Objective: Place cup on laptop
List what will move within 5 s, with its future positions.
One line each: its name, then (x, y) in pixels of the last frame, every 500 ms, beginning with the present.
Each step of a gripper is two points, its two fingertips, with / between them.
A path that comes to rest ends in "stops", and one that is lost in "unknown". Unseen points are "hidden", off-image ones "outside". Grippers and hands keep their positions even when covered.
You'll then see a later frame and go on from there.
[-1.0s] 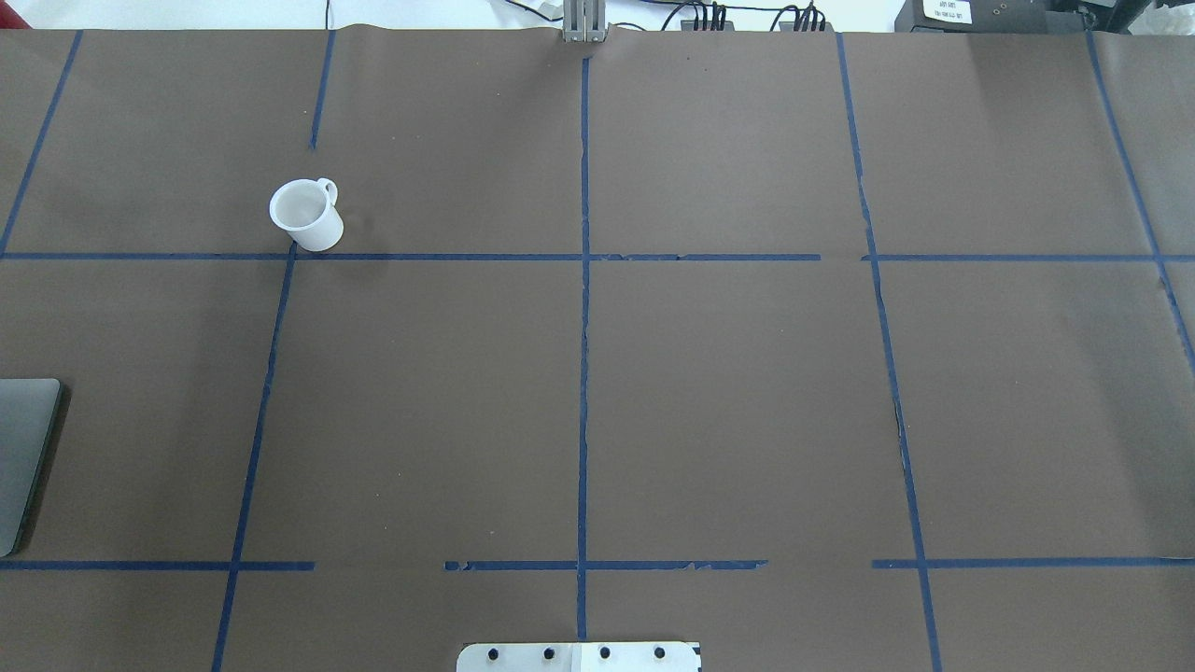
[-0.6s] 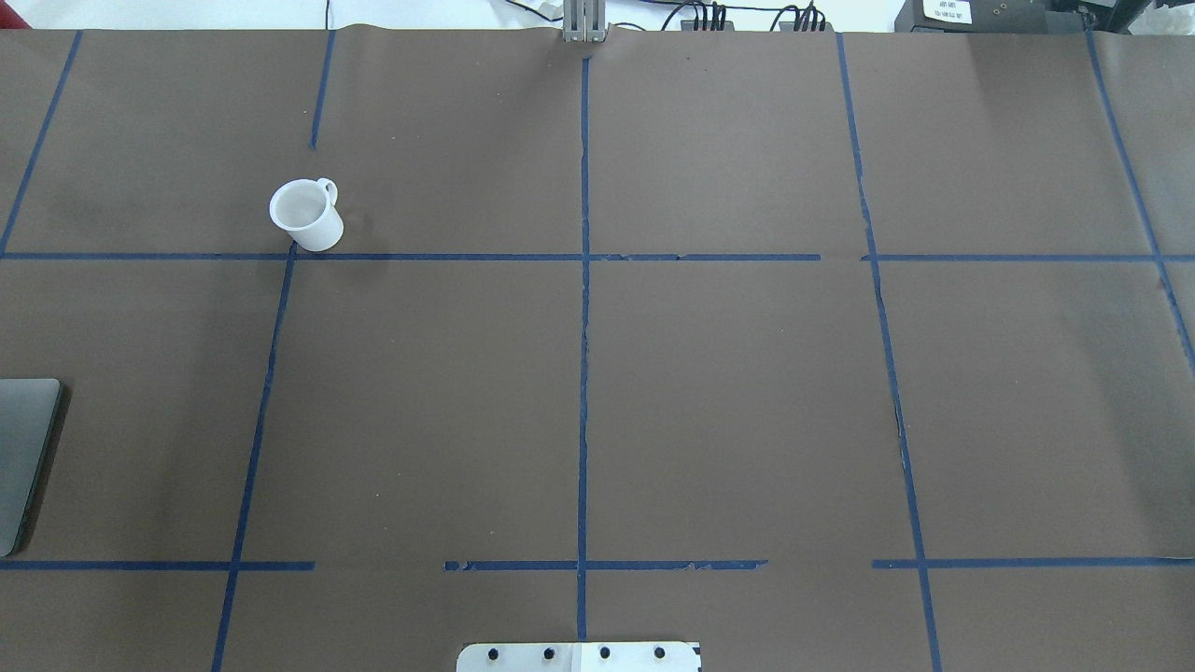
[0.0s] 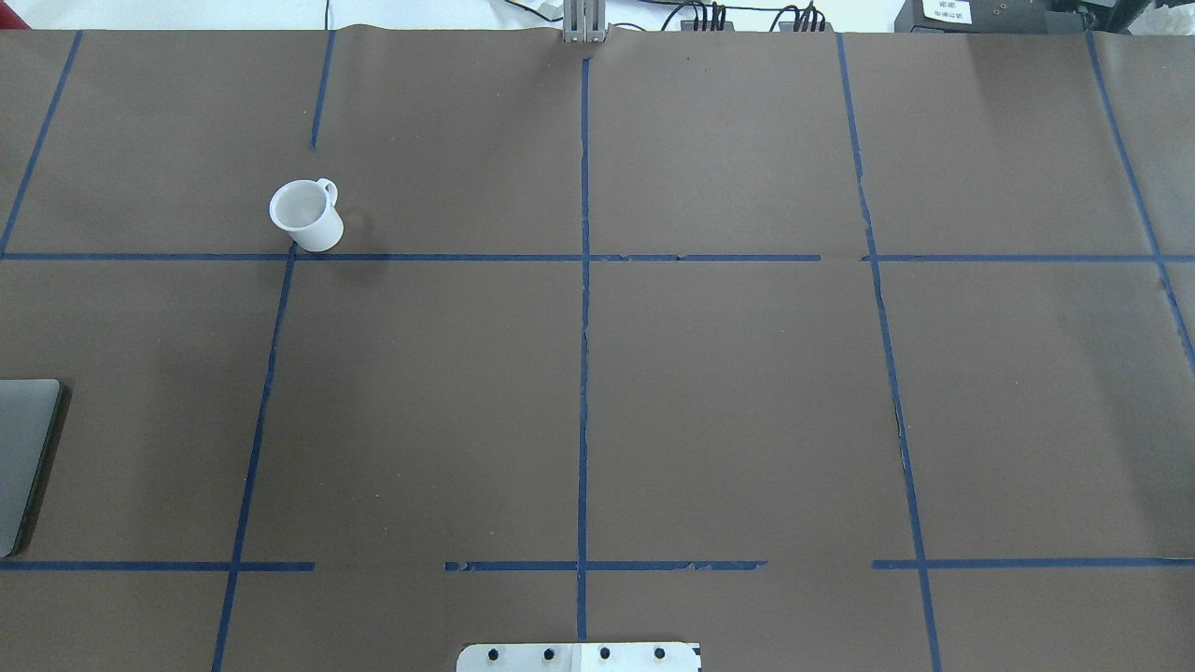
white cup: (308, 213) (308, 213) (308, 213) (308, 213) (308, 213) (308, 213) (290, 206) (249, 191) (183, 203) (32, 310) hidden
black gripper: outside outside (245, 110)/(174, 98) (316, 132)/(251, 123) (325, 158)/(280, 149) (335, 183)/(309, 174) (322, 191)/(308, 181) (281, 174)/(267, 165) (215, 184)/(202, 174) (65, 287)/(52, 278) outside

